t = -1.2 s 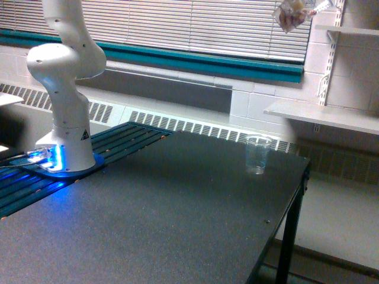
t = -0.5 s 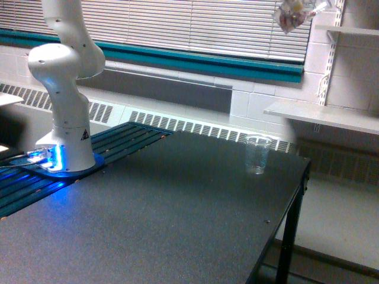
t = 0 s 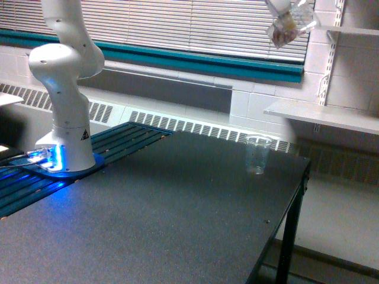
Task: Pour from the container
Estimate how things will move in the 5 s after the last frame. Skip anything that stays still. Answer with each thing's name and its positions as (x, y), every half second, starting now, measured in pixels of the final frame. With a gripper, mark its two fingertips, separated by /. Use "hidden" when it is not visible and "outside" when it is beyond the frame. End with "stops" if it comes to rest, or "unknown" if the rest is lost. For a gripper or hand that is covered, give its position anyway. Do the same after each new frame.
clear plastic cup: (293, 23) (279, 44) (264, 64) (255, 76) (249, 87) (244, 101) (239, 108) (236, 109) (233, 113) (234, 115) (236, 116)
small reddish candies: (284, 34) (271, 54) (256, 73) (248, 85) (242, 96) (237, 109) (234, 114) (230, 116) (227, 119) (228, 121) (230, 121)
gripper: (292, 30)/(291, 30) (277, 52)/(277, 51) (261, 70)/(261, 70) (253, 81)/(252, 80) (246, 93)/(246, 92) (242, 107)/(242, 106) (238, 112)/(238, 111) (233, 114)/(233, 113) (230, 117)/(230, 116) (232, 120)/(232, 119) (233, 120)/(233, 119)

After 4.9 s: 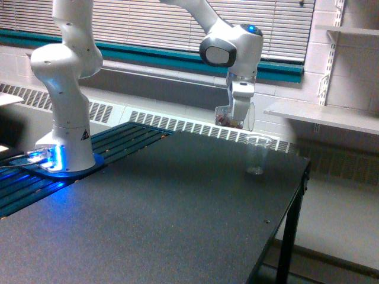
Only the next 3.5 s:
small reddish candies: (230, 121) (230, 121) (231, 119) (234, 121) (244, 142) (257, 167) stops

